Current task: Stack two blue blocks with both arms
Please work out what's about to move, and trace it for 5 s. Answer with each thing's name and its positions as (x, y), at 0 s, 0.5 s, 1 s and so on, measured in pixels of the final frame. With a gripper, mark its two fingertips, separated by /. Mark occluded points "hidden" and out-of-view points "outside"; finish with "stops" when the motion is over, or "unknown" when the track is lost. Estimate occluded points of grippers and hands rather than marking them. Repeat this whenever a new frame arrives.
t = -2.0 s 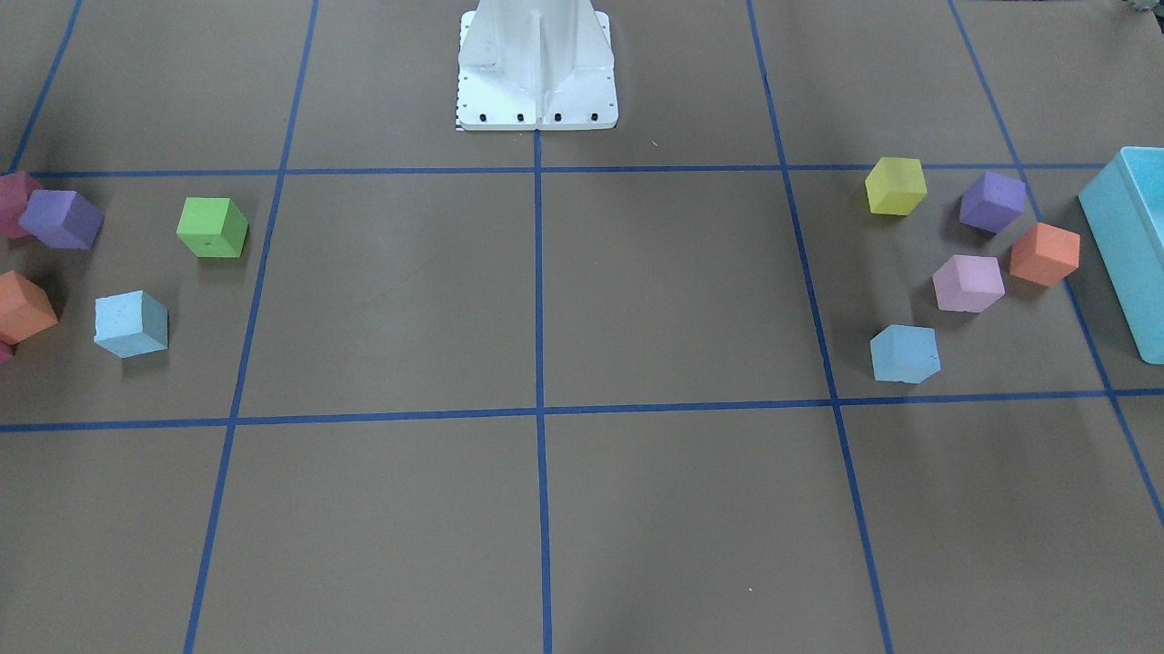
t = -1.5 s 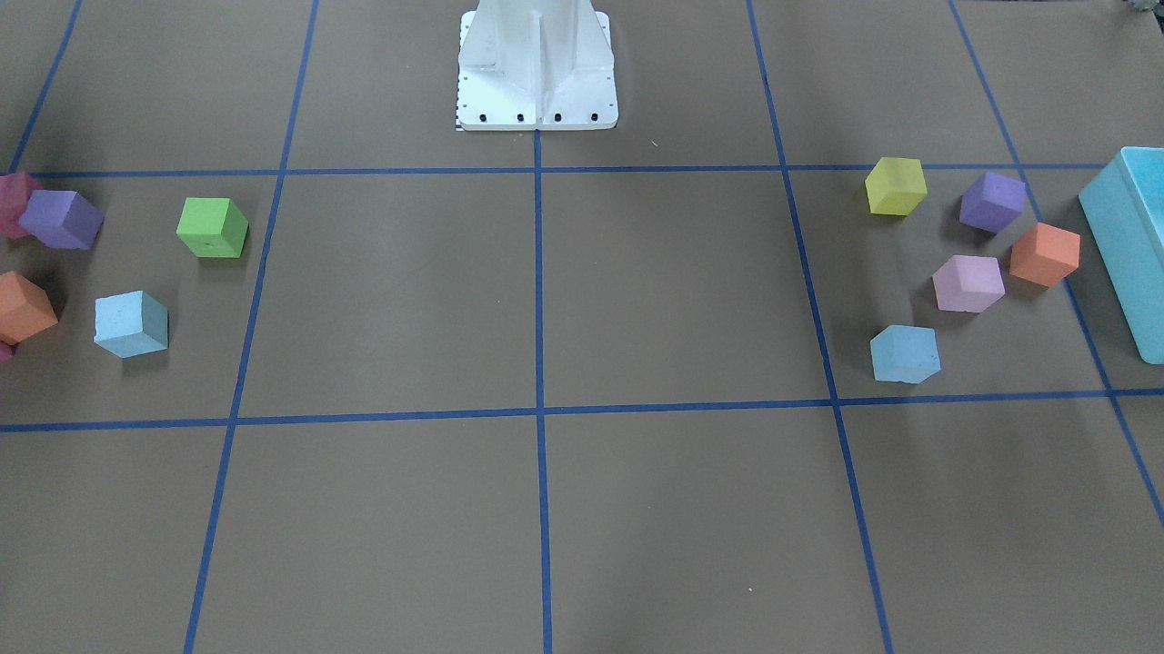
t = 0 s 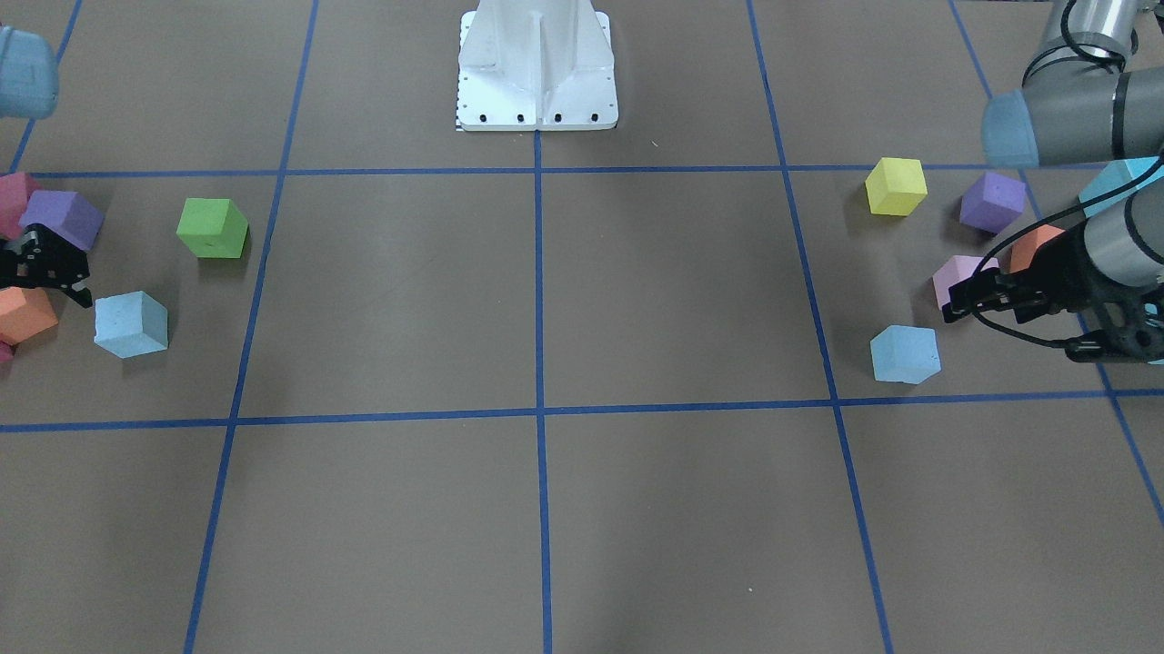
light blue block: (131, 323) (131, 323) (131, 323) (131, 323) (131, 323) (132, 324) (133, 324) (134, 325) (159, 319) (191, 310) (249, 300)
robot's left gripper: (1013, 317)/(946, 316) (984, 344)/(919, 342) (970, 347)/(906, 345) (963, 346)/(899, 343) (961, 345)/(897, 343) (960, 345)/(897, 343) (959, 345)/(896, 343) (959, 345)/(895, 344) (959, 347)/(896, 345) (953, 348)/(889, 345) (950, 350)/(886, 345)
robot's right gripper: (90, 303)/(0, 333) (165, 307)/(86, 338) (148, 304)/(72, 332) (123, 308)/(52, 332) (142, 311)/(73, 331) (153, 311)/(86, 330) (157, 314)/(91, 331) (164, 325)/(108, 342) (170, 331)/(127, 345) (190, 318)/(147, 332) (276, 303)/(230, 313)

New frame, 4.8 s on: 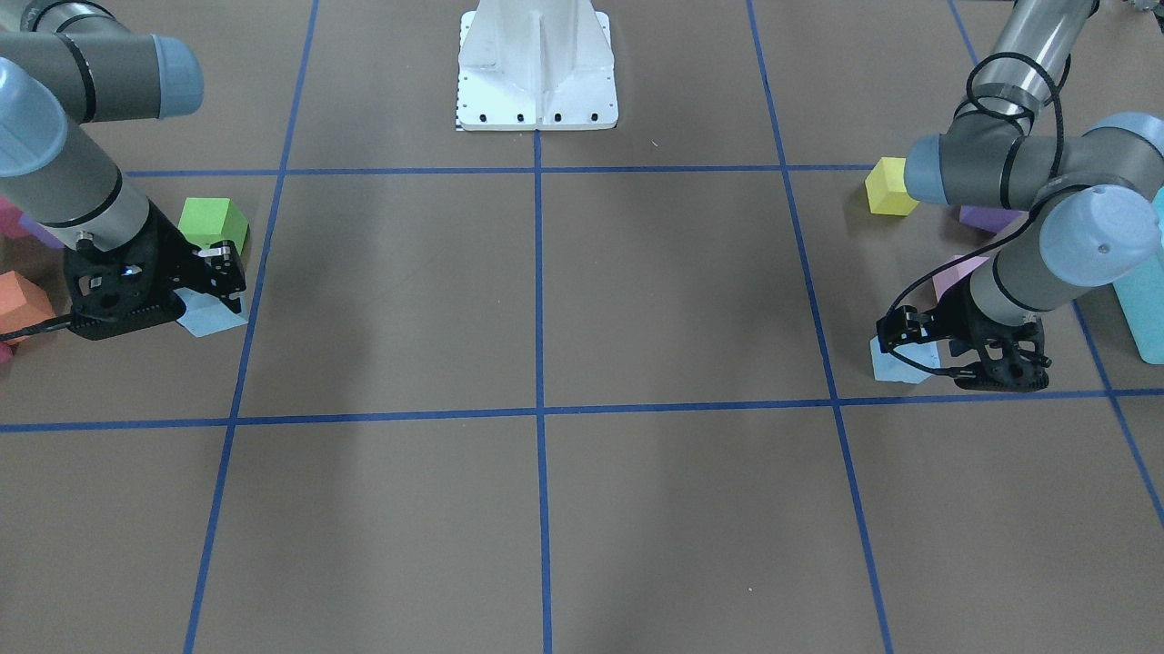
light blue block: (209, 305) (309, 292) (409, 279) (478, 286) hidden hidden hidden (536, 322) stops
light blue block: (904, 354) (904, 354) (904, 354) (900, 353) (878, 350) (837, 344) (776, 337) (714, 330) (652, 319) (588, 303) (546, 295)
robot's left gripper: (948, 351)/(884, 346) (955, 350)/(892, 343) (942, 350)/(880, 344) (920, 357)/(876, 354) (902, 352)/(863, 350) (856, 343)/(816, 349) (803, 336)/(765, 345) (750, 326)/(711, 334) (644, 319)/(603, 326) (595, 304)/(552, 309) (570, 289)/(528, 293)
robot's right gripper: (235, 309)/(190, 321) (346, 290)/(302, 297) (448, 282)/(405, 286) (502, 293)/(461, 296) (536, 323)/(497, 327) (555, 329)/(517, 333) (561, 326)/(516, 330) (569, 329)/(502, 336) (475, 363)/(401, 376) (354, 389)/(273, 407) (330, 393)/(248, 409)

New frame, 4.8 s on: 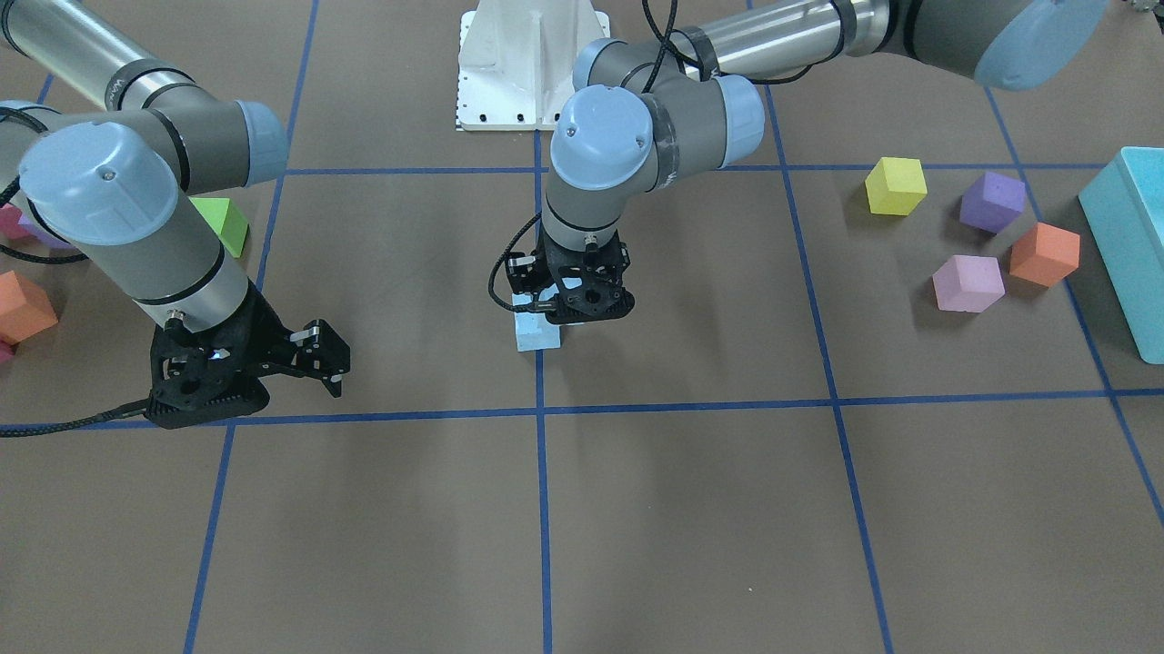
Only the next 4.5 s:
robot's left gripper: (579, 294)/(537, 297) (563, 290)/(520, 293) (563, 290)/(518, 293) (562, 290)/(516, 294) (565, 294)/(512, 297) (574, 290)/(505, 293) (705, 285)/(630, 285) (993, 297)/(909, 286) outside/(1099, 253) outside/(1145, 214)
robot's right gripper: (337, 393)/(256, 409) (324, 393)/(243, 408) (319, 388)/(238, 403) (317, 386)/(236, 402) (315, 386)/(233, 401) (300, 381)/(217, 396) (183, 348)/(98, 358) outside outside outside

